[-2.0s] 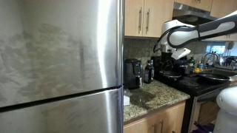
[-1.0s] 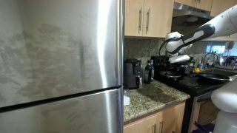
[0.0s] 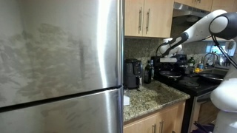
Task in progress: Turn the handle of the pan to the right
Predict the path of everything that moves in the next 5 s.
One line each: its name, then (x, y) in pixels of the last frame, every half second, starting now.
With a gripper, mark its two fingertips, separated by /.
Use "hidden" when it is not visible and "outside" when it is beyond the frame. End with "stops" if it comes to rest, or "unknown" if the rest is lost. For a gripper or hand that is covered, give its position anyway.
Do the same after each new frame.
gripper: (170, 72)/(161, 72) (168, 72)/(159, 71) (166, 74)/(158, 73) (166, 76)/(159, 75) (169, 81)/(161, 80) (175, 82)/(167, 82) (181, 82)/(172, 83) (187, 83)/(178, 84) (193, 83)/(184, 84) (194, 78)/(185, 79) (186, 78)/(178, 79)

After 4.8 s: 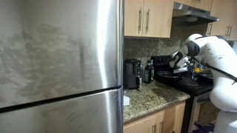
small black frying pan: (168, 75) (168, 75) (168, 75) (169, 75) (169, 75) (171, 75) (176, 75) (179, 75) stops
gripper: (192, 78)/(184, 79) (177, 77)/(170, 76) (175, 78)/(168, 77) (168, 80)/(162, 78) (167, 81)/(161, 79) (167, 81)/(162, 78) (176, 78)/(170, 76) (175, 78)/(170, 76) (173, 72)/(170, 68) (174, 74)/(172, 69) (177, 78)/(177, 74)

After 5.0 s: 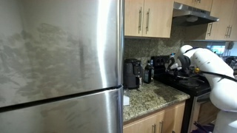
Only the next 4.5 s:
small black frying pan: (180, 75) (179, 75) (178, 75) (174, 74) (171, 74) (169, 75) (169, 75) (170, 75) stops
gripper: (177, 78)/(177, 74) (177, 79)/(177, 76) (177, 78)/(177, 78) (172, 76)/(172, 76) (170, 77)/(170, 77) (170, 78)/(170, 78) (172, 79)/(172, 79) (176, 79)/(176, 79) (176, 79)/(176, 79) (178, 79)/(176, 77)

